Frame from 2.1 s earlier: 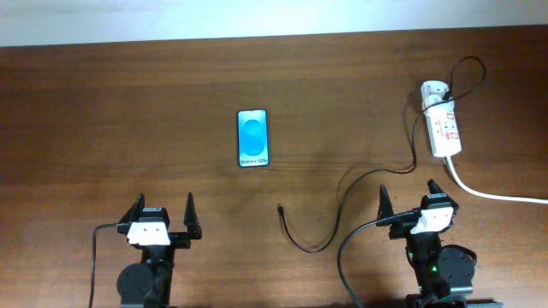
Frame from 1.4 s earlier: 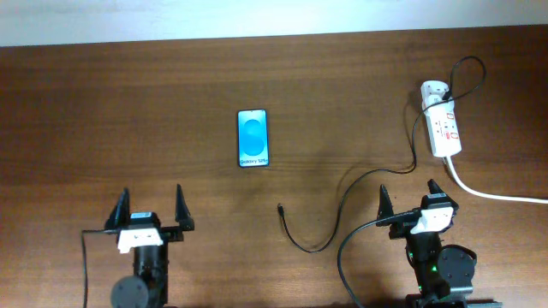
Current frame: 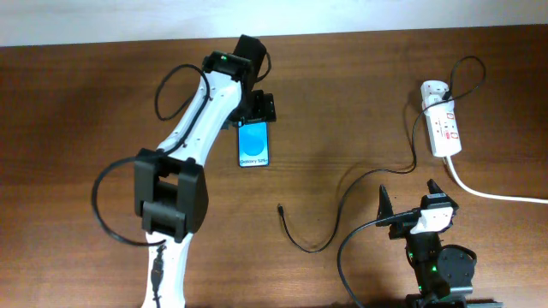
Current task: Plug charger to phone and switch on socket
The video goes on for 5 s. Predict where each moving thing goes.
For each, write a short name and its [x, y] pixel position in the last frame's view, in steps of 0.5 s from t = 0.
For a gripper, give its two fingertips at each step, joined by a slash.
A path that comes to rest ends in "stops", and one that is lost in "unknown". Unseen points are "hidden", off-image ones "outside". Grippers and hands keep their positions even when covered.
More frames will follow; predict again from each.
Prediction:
blue-screen smartphone: [253, 138] [253, 138] [253, 138] [253, 138] [253, 138] [252, 138] [257, 128] [262, 103] [262, 86] stops
robot's left gripper: [229, 126]/[267, 120] [234, 136]/[270, 130] [236, 138]/[272, 135] [240, 141]/[272, 138] [239, 141]/[271, 138] [238, 140]/[266, 137] [249, 139]/[277, 131] [267, 100]/[269, 69] [263, 97]/[263, 63] stops

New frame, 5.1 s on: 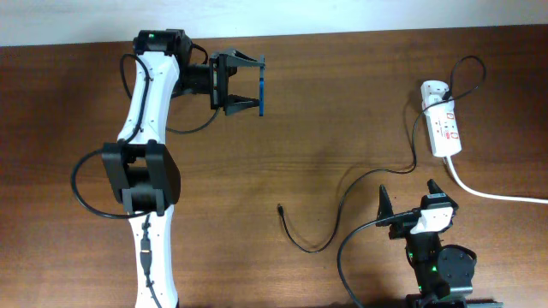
blue-screen smartphone: [261, 86] [261, 86] [261, 86] [261, 86] hidden hidden [265, 84] [257, 82] [248, 79] [219, 81] [206, 80]
robot's left gripper: [263, 97]/[263, 63] [263, 97]/[263, 62] [263, 97]/[263, 62] [263, 97]/[263, 62] [263, 97]/[263, 62] [263, 97]/[263, 62] [262, 100]/[261, 54] [262, 84]/[262, 70] [263, 74]/[263, 74] [215, 82]/[215, 82] [210, 83]/[210, 83]
robot's right gripper: [383, 186]/[429, 180] [354, 212]/[394, 177] [313, 160]/[344, 148] [237, 106]/[278, 98] [254, 88]/[276, 87] [255, 87]/[263, 87] [265, 84]/[265, 84] [258, 89]/[258, 89] [255, 52]/[281, 92] [283, 192]/[311, 186] [278, 214]/[286, 214]

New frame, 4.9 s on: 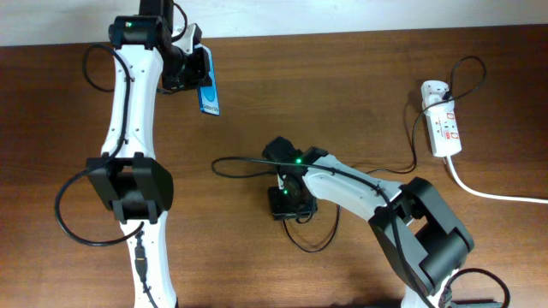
blue-screen smartphone: [206, 80] [206, 80] [222, 58] [229, 38] stops
black charger cable: [390, 170] [390, 170] [376, 149] [360, 118] [358, 115] stops
robot's left gripper: [210, 83]/[210, 83] [211, 83]/[211, 83] [237, 48]/[237, 48] [235, 40]/[235, 40] stops
robot's right gripper: [276, 215]/[288, 214] [280, 214]/[281, 214] [265, 159]/[265, 159] [239, 113]/[239, 113] [237, 97]/[237, 97] stops

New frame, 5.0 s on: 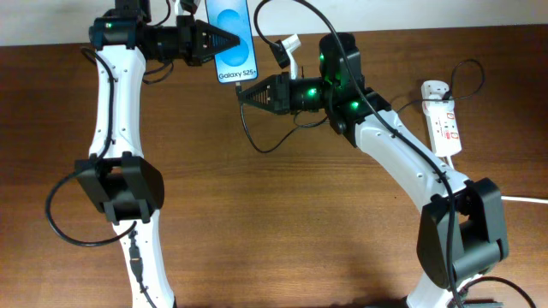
blue-screen smartphone: [232, 38] [231, 37] [230, 37] [230, 36] [226, 77] [240, 122] [257, 136] [267, 136] stops
black charger cable: [358, 113] [358, 113] [358, 112] [358, 112] [357, 123] [364, 143] [369, 152] [370, 155] stops
robot's left gripper: [237, 39]/[237, 39] [237, 39]/[237, 39] [237, 39]/[237, 39] [237, 38]/[237, 38] [209, 75]/[209, 75] [245, 121]/[245, 121] [274, 137]/[274, 137] [254, 136]/[271, 133] [113, 43]/[170, 36] [109, 45]/[167, 38] [110, 45]/[167, 38]
robot's right gripper: [241, 97]/[241, 97] [243, 96]/[243, 96] [242, 95]/[243, 95] [241, 91]/[241, 91] [260, 115]/[281, 126] [298, 143]/[326, 148] [298, 145]/[326, 149] [302, 144]/[335, 147] [444, 106]/[478, 131] [470, 109]/[502, 133] [456, 111]/[484, 134]

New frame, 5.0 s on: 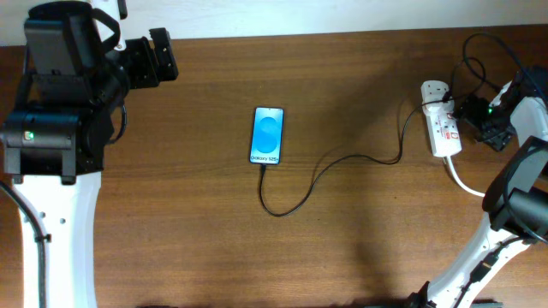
robot's right gripper: [456, 111]/[484, 134] [452, 112]/[480, 134] [455, 109]/[481, 134] [453, 109]/[481, 132] [452, 110]/[482, 131] [450, 112]/[481, 132] [445, 96]/[482, 116] [426, 193]/[469, 215] [410, 198]/[453, 214] [369, 215]/[411, 200] [371, 191]/[415, 179]

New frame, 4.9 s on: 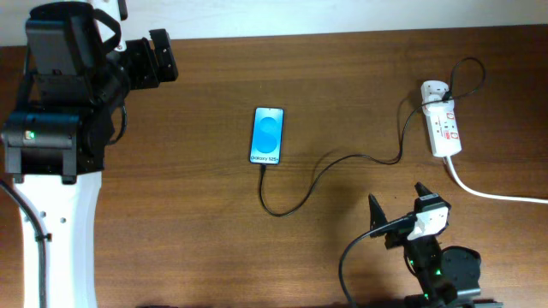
robot's left gripper: [109, 46]/[167, 39] [109, 46]/[167, 39] [110, 49]/[167, 41] [110, 49]/[167, 41] [104, 62]/[163, 54] [101, 204]/[158, 195] [139, 184]/[189, 186] [143, 190]/[190, 191] [135, 199]/[181, 193] stops
robot's right gripper: [371, 197]/[415, 185] [382, 186]/[427, 180] stops

